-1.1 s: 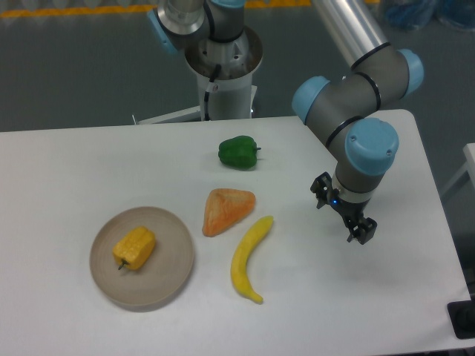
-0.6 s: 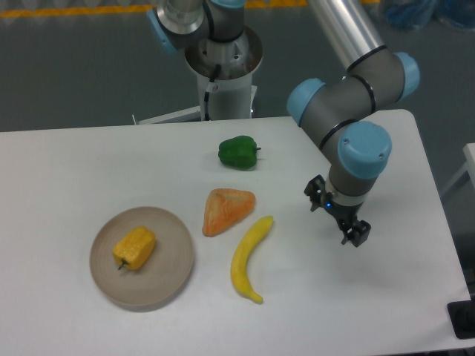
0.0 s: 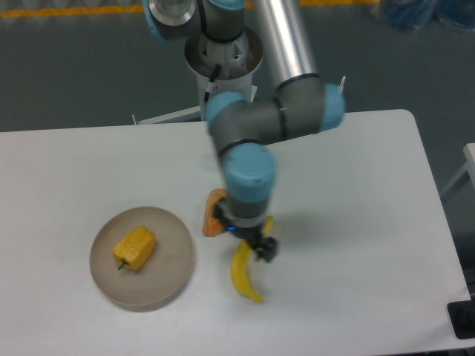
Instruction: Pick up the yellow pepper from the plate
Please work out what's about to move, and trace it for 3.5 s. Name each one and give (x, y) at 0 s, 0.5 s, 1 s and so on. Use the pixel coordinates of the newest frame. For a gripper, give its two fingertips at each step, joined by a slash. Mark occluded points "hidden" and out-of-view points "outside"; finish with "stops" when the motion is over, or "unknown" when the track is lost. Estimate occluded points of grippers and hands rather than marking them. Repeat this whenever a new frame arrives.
yellow bell pepper: (134, 248) (134, 248) (134, 248) (140, 247) (146, 247) (188, 239) (274, 212) (324, 202)
gripper: (273, 254)/(241, 228) (166, 252)/(136, 226) (155, 251)/(122, 229) (151, 255)/(124, 239) (142, 244)/(137, 242) (192, 239)/(188, 237) (287, 208)/(284, 206) (338, 202)/(336, 199)

